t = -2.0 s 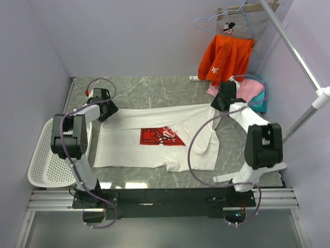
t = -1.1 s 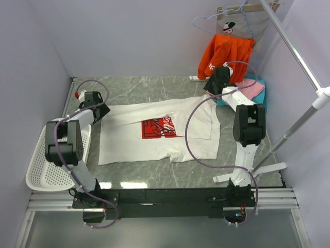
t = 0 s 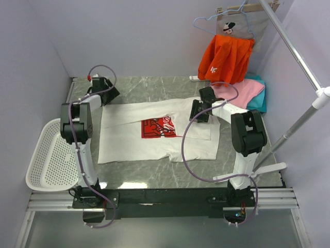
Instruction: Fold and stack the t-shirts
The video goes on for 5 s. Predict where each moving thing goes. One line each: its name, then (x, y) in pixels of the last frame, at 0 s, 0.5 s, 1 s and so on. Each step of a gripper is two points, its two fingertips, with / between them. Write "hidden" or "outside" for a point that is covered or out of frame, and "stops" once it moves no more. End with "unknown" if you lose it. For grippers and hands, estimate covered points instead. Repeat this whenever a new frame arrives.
white t-shirt with red print: (160, 131) (160, 132) (160, 132) (160, 131) (160, 131) (160, 131) (160, 131) (160, 131) (159, 127) (158, 123) (158, 123)
robot's left gripper: (110, 100)/(119, 94) (108, 98)/(116, 92) (118, 105)/(128, 99) (119, 105)/(128, 99) (114, 101)/(122, 94) (120, 115)/(131, 109) (110, 143)/(121, 134) (110, 149)/(121, 141) (111, 146)/(122, 139) (112, 143)/(124, 136) (110, 141)/(121, 133)
robot's right gripper: (190, 120)/(198, 122) (195, 125)/(204, 127) (188, 124)/(196, 125) (185, 137)/(194, 138) (191, 139)/(200, 139) (191, 139)/(200, 141) (186, 166)/(194, 169) (187, 160)/(188, 161) (179, 133)/(179, 133) (184, 115)/(194, 118) (193, 138)/(203, 140)

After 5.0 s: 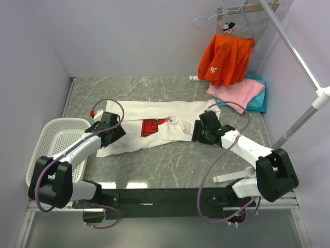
white t-shirt with red print: (158, 123) (158, 123) (157, 124) (157, 124) (158, 124) (159, 125) (160, 126) (164, 131) (165, 132) (165, 131) (164, 128)
robot's left gripper: (110, 141)/(121, 133) (108, 146)/(119, 137) (107, 148)/(118, 140) (104, 154)/(115, 145) (105, 164)/(115, 154) (103, 159)/(110, 151) (109, 151)/(109, 151) (114, 152)/(114, 152) (111, 148)/(111, 148) (112, 147)/(112, 147) (109, 143)/(109, 143)
robot's right gripper: (193, 138)/(203, 140) (188, 140)/(196, 143) (191, 139)/(191, 139) (195, 133)/(195, 133) (197, 136)/(197, 136) (199, 136)/(199, 136) (205, 131)/(205, 131) (210, 149)/(210, 149) (209, 162)/(209, 162) (208, 143)/(208, 143) (212, 127)/(212, 127)

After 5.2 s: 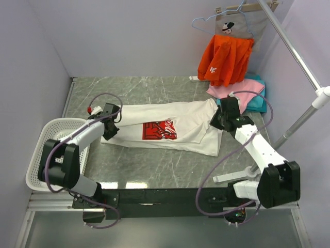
white t-shirt with red print: (164, 127) (163, 124) (162, 123) (162, 122) (162, 122) (162, 122) (162, 122) (162, 122) (162, 122) (160, 122) (159, 122)
robot's left gripper: (111, 136)/(111, 136) (112, 134)/(112, 134) (101, 135)/(112, 128) (104, 127)/(116, 119) (105, 129)/(117, 121) (105, 130)/(117, 121) (104, 131)/(116, 122) (104, 131)/(116, 123) (107, 128)/(107, 128) (104, 128)/(104, 128) (98, 121)/(113, 117)
robot's right gripper: (212, 123)/(212, 123) (204, 110)/(204, 110) (198, 101)/(204, 103) (195, 115)/(201, 118) (189, 124)/(195, 126) (189, 123)/(189, 123) (179, 99)/(181, 100) (182, 106)/(187, 107) (179, 116)/(183, 118) (178, 118)/(182, 119) (177, 118)/(180, 119)

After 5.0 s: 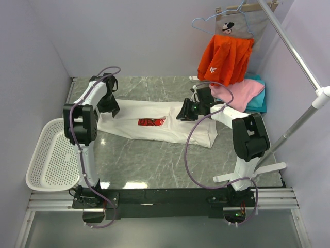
robot's left gripper: (98, 121)/(113, 117) (95, 131)/(110, 125) (98, 126)/(109, 120) (102, 125)/(106, 123) (99, 126)/(108, 120) (100, 122)/(111, 115) (105, 117)/(116, 110) (106, 118)/(116, 111) (109, 115)/(109, 115) (110, 126)/(110, 126) (102, 139)/(102, 139)

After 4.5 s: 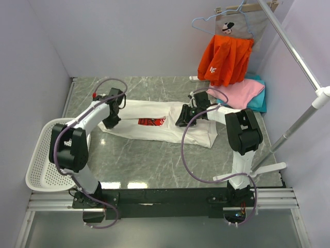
robot's left gripper: (110, 128)/(110, 128) (101, 138)/(101, 138) (99, 130)/(99, 130) (102, 121)/(102, 121) (98, 138)/(98, 138) (100, 127)/(100, 127) (96, 130)/(105, 122) (92, 128)/(104, 120) (96, 127)/(101, 125) (94, 131)/(94, 131) (92, 126)/(92, 126)

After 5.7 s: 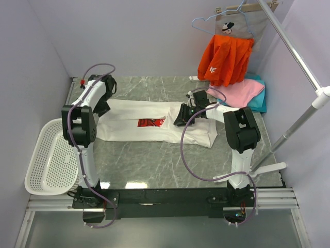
white t-shirt with red print: (158, 122) (158, 122) (154, 122) (152, 122) (152, 122) (152, 123) (154, 130) (153, 141) (153, 142) (152, 141) (153, 139)
white perforated basket: (56, 157) (58, 156) (58, 156) (58, 156) (58, 156) (58, 156) (60, 155) (62, 153) stops
robot's left gripper: (84, 122)/(98, 117) (105, 118)/(121, 114) (110, 128)/(125, 125) (100, 131)/(114, 124) (120, 113)/(136, 108) (124, 128)/(139, 125) (140, 144)/(156, 144) (162, 139)/(179, 143) (162, 110)/(177, 112) (173, 109)/(186, 111) (164, 97)/(175, 97)
robot's right gripper: (174, 124)/(177, 125) (174, 124)/(178, 125) (175, 124)/(178, 126) (186, 117)/(191, 118) (186, 123)/(190, 124) (183, 125)/(188, 125) (176, 111)/(181, 111) (174, 98)/(180, 98) (199, 105)/(206, 106) (181, 133)/(187, 133) (155, 159)/(160, 157)

